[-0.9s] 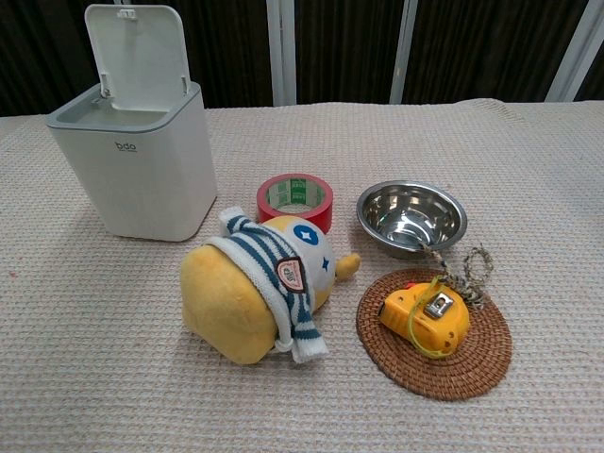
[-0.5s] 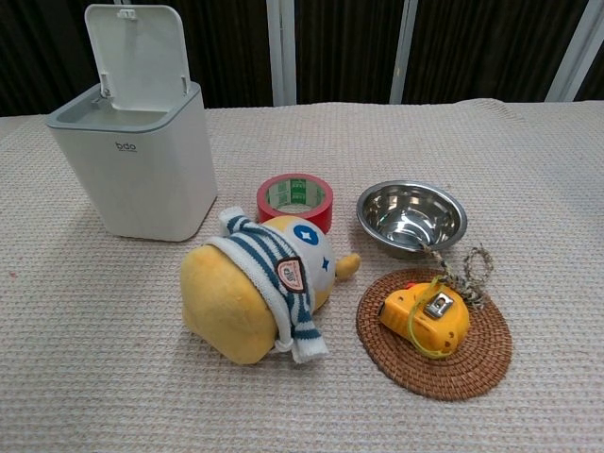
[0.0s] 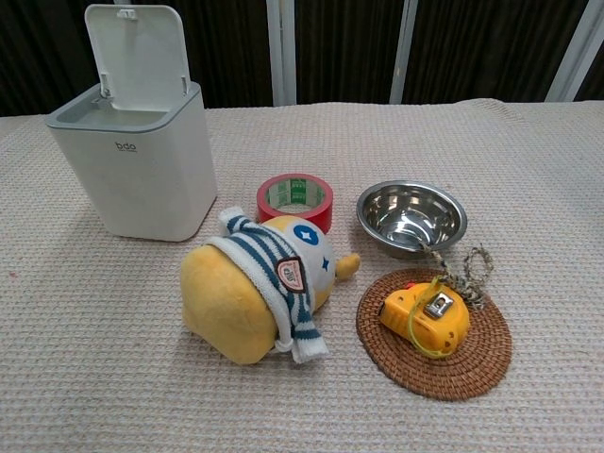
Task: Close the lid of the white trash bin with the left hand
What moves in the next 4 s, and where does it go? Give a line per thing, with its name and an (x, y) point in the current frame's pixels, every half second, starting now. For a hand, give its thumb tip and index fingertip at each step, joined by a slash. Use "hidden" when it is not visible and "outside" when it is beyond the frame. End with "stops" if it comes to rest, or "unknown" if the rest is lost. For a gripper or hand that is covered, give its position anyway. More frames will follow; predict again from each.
white trash bin lid: (139, 57) (139, 57) (139, 57) (139, 57) (128, 59) (117, 80) (124, 103) stops
left robot hand: outside outside outside (83, 17)/(100, 13) (58, 19)/(79, 13) (44, 49)/(89, 65) (57, 85)/(102, 106) (64, 94)/(107, 116) (45, 61)/(92, 17)

